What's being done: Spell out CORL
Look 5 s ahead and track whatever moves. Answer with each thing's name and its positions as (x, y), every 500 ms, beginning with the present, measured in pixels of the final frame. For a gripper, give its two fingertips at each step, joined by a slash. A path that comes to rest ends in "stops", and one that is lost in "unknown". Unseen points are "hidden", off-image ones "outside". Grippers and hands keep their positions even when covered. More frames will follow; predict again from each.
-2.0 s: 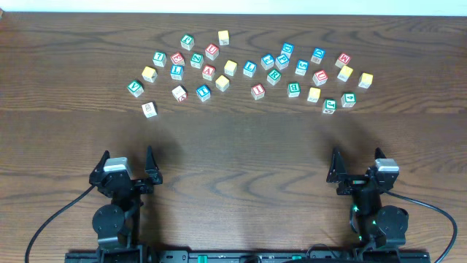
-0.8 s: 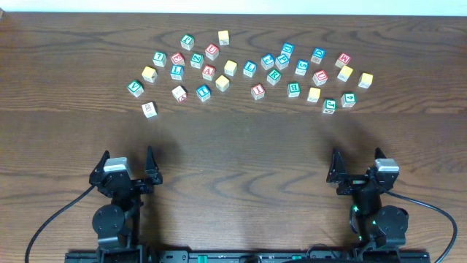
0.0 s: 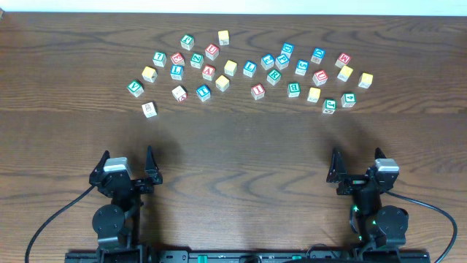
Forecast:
robot's left gripper: (110, 152)/(149, 148) (110, 152)/(149, 148) (110, 152)/(149, 148) (110, 152)/(149, 148) (110, 152)/(149, 148) (110, 152)/(149, 148) (109, 151)/(149, 147) (106, 146)/(147, 142) (99, 112)/(143, 111) (113, 69)/(156, 73) (118, 45)/(160, 47)
robot's right gripper: (336, 149)/(373, 148) (336, 149)/(373, 148) (336, 149)/(373, 148) (336, 149)/(374, 148) (336, 149)/(373, 148) (336, 149)/(373, 148) (336, 148)/(374, 148) (336, 146)/(375, 143) (341, 121)/(383, 117) (336, 81)/(377, 79) (324, 67)/(362, 60)

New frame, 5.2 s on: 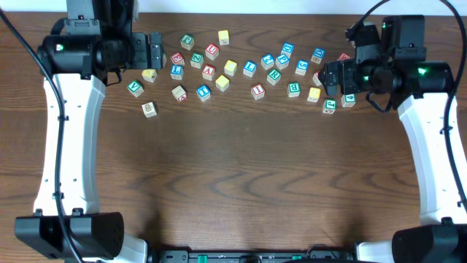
robot's left gripper: (120, 46)/(161, 49) (122, 46)/(162, 46) (171, 46)/(205, 47) (196, 47)/(226, 49) (218, 59)/(244, 66) (221, 56)/(241, 63) (223, 60)/(240, 65) stops
robot's right gripper: (320, 75)/(356, 68) (314, 77)/(348, 71) (316, 74)/(349, 71) (326, 71)/(358, 73) (327, 72)/(358, 75) (325, 80)/(356, 83) stops

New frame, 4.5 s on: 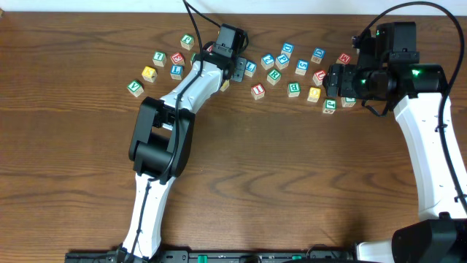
robot's left gripper: (226, 63)/(236, 66) (226, 61)/(237, 64) (228, 65)/(236, 67) (224, 53)/(232, 55) (214, 67)/(224, 69) (230, 117)/(239, 118) (224, 122)/(233, 122) (229, 120)/(238, 120) (229, 121)/(239, 122) (225, 121)/(241, 124) (208, 86)/(227, 88)

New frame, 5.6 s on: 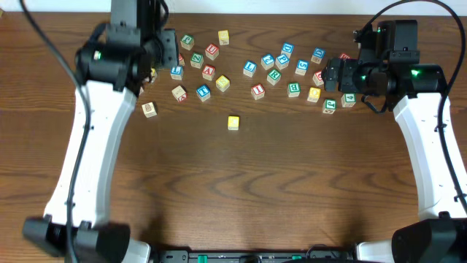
yellow O letter block: (314, 95) (314, 95) (314, 95) (314, 95) (314, 95) (314, 95) (314, 95) (316, 94) (287, 98) (260, 107) (251, 116)
robot's left gripper: (150, 41)/(172, 42) (166, 51)/(186, 53) (165, 52)/(186, 53) (165, 54)/(186, 55) (165, 54)/(186, 55) (165, 54)/(186, 55) (165, 54)/(186, 55) (165, 54)/(186, 55) (165, 53)/(186, 54) (147, 50)/(168, 50) (134, 49)/(156, 48)
robot's right gripper: (323, 73)/(360, 76) (323, 70)/(356, 74) (314, 65)/(340, 70) (312, 68)/(336, 74) (311, 84)/(328, 89) (306, 89)/(323, 93) (308, 93)/(319, 95) (313, 96)/(319, 96) (286, 94)/(291, 94) (254, 108)/(260, 108) (248, 121)/(254, 121)

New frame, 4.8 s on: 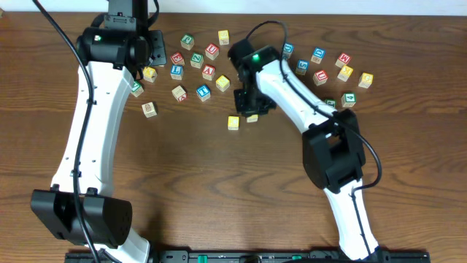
yellow O letter block: (252, 115) (250, 118) (247, 121) stops
robot's right gripper: (250, 116)/(255, 115) (247, 121)/(254, 121) (240, 125)/(254, 124) (249, 92)/(265, 92) (269, 54)/(286, 57) (269, 65)/(282, 70) (269, 66)/(283, 72) (270, 66)/(284, 72) (270, 71)/(284, 77) (272, 74)/(280, 77) (273, 83)/(281, 84)

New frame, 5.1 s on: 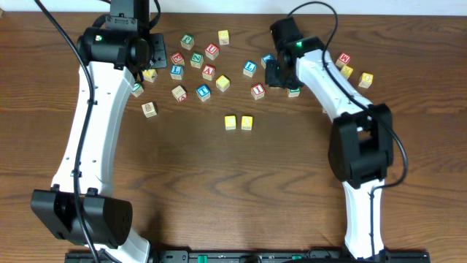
green R letter block: hidden (275, 81) (275, 81) (274, 82) (274, 82) (277, 89) (281, 98) (269, 113) (262, 124) stops
robot's left gripper: (134, 53)/(156, 52) (134, 53)/(156, 52) (134, 53)/(156, 52) (134, 53)/(156, 52) (134, 53)/(156, 52) (134, 53)/(156, 52) (134, 53)/(156, 52) (134, 54)/(156, 53) (134, 54)/(156, 53) (138, 52)/(159, 51) (156, 36)/(174, 36)
robot's right gripper: (274, 80)/(283, 81) (271, 67)/(283, 68) (266, 79)/(281, 80) (266, 80)/(280, 80) (270, 81)/(277, 81) (273, 81)/(280, 81) (274, 99)/(282, 98) (259, 120)/(266, 119) (255, 123)/(269, 122) (254, 116)/(276, 116) (278, 82)/(304, 86)

